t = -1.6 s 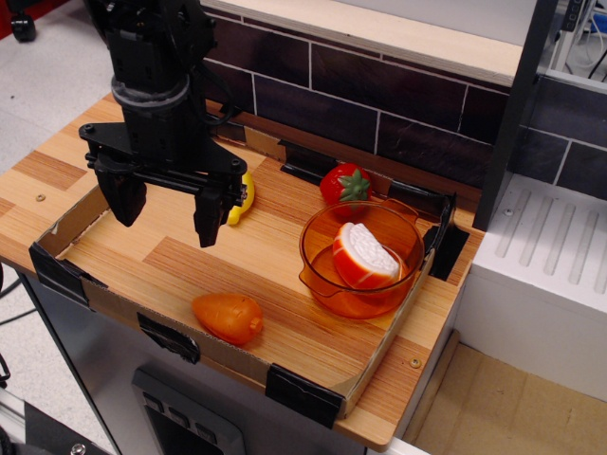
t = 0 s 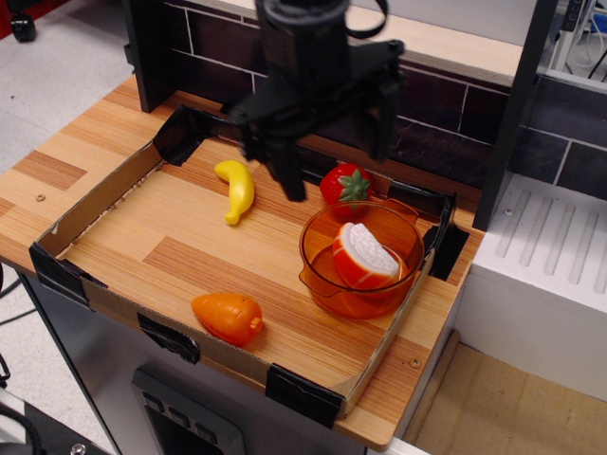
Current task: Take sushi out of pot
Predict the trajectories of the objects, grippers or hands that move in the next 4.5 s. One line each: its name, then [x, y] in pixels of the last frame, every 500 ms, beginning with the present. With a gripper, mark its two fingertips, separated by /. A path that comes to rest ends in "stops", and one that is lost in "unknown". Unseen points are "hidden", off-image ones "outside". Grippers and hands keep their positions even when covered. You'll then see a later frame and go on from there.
orange and white salmon sushi: [365, 257] [364, 257] [364, 258] [362, 258] [361, 260] [374, 191] [266, 147] [159, 135] [158, 166] [156, 187]
black robot gripper: [297, 200]/[381, 160] [310, 230]/[385, 194] [322, 260]/[388, 227] [329, 277]/[389, 247] [340, 277]/[382, 253] [342, 207]/[390, 182] [232, 160]/[288, 145] [127, 141]/[188, 138] [130, 169]/[185, 171] [131, 188]/[181, 193]

